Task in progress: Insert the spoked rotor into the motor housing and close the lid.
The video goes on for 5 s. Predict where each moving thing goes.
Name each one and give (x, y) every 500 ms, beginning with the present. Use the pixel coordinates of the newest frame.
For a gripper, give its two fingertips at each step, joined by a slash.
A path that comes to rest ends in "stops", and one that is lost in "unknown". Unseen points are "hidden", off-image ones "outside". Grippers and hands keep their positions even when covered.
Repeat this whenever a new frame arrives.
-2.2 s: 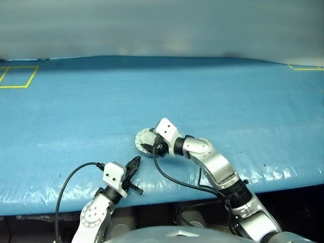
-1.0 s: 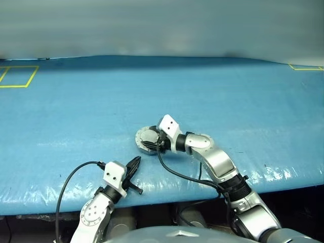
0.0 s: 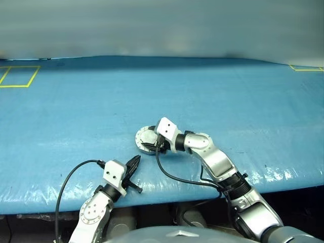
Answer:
round silver lid: (148, 137) (148, 137) (147, 138) (148, 138) (149, 139) (150, 138) (149, 138) (147, 137) (148, 136) (151, 133) (143, 121)
gray motor housing: (149, 141) (148, 141) (148, 142) (148, 142) (150, 142) (150, 142) (149, 141) (147, 141) (148, 140) (152, 136) (143, 125)
left gripper: (139, 155)/(141, 156) (128, 136)/(130, 138) (129, 127)/(130, 128) (136, 130)/(136, 131) (139, 132)/(140, 134) (140, 132)/(140, 134) (140, 131)/(140, 134) (139, 131)/(139, 133) (136, 128)/(136, 130) (125, 116)/(124, 119) (123, 124)/(125, 133)
right gripper: (141, 143)/(148, 128) (140, 143)/(147, 128) (139, 143)/(147, 128) (143, 145)/(152, 129) (151, 147)/(161, 131) (155, 144)/(164, 138) (152, 140)/(156, 147) (153, 141)/(156, 147) (154, 140)/(157, 147) (158, 136)/(162, 144) (151, 126)/(155, 134)

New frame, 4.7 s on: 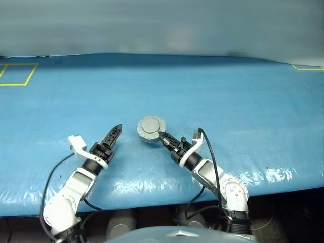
round silver lid: (151, 128) (138, 117) (134, 119) (131, 124) (128, 129) (113, 120) (111, 101) (116, 95) (112, 98) (108, 102) (111, 101)
gray motor housing: (151, 131) (138, 120) (135, 123) (132, 127) (129, 131) (114, 123) (112, 104) (117, 97) (113, 101) (109, 105) (112, 104)
left gripper: (121, 124)/(121, 127) (125, 125)/(127, 137) (129, 127)/(134, 138) (130, 123)/(132, 136) (131, 119)/(131, 134) (116, 111)/(117, 123) (115, 94)/(115, 104) (119, 92)/(118, 101) (113, 106)/(111, 112) (107, 120)/(105, 124) (120, 133)/(101, 132)
right gripper: (158, 132)/(161, 139) (146, 121)/(150, 131) (143, 125)/(146, 133) (140, 128)/(144, 136) (138, 132)/(142, 140) (144, 143)/(156, 138) (149, 146)/(166, 135) (148, 147)/(165, 135) (144, 147)/(160, 136) (140, 148)/(155, 136) (143, 147)/(159, 137)

